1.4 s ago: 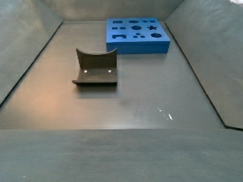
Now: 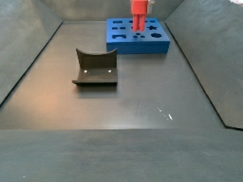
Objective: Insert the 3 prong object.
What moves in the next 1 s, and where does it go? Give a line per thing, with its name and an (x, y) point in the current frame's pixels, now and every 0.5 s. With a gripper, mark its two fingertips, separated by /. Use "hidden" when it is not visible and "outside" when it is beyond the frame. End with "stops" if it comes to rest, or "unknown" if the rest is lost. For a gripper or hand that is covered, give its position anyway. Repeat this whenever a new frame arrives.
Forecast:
red three-prong peg: (139, 13) (140, 20) (141, 25)
robot gripper: (133, 8)/(148, 13) (134, 15)/(148, 20) (135, 20)/(149, 25)

